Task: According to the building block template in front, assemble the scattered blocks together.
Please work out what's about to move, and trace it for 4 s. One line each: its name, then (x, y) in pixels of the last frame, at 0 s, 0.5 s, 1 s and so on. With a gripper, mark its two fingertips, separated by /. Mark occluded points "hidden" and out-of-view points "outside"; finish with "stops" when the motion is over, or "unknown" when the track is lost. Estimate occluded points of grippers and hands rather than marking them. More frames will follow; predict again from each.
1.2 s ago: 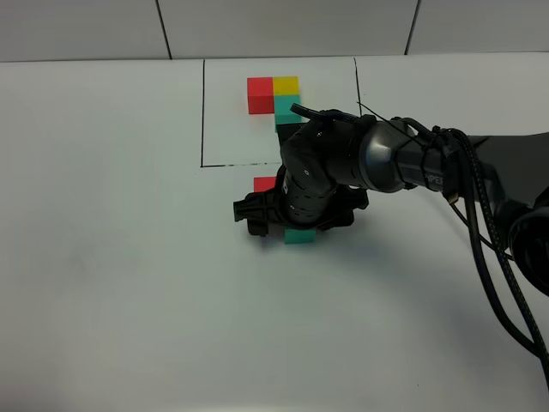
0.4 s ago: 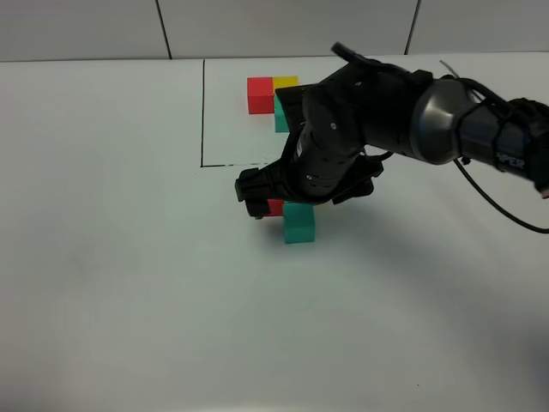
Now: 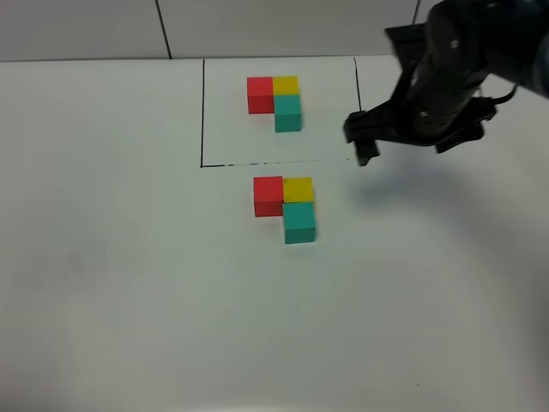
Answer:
black robot gripper: (363, 164)/(438, 151) (515, 114)/(537, 104) outside outside outside outside outside outside outside

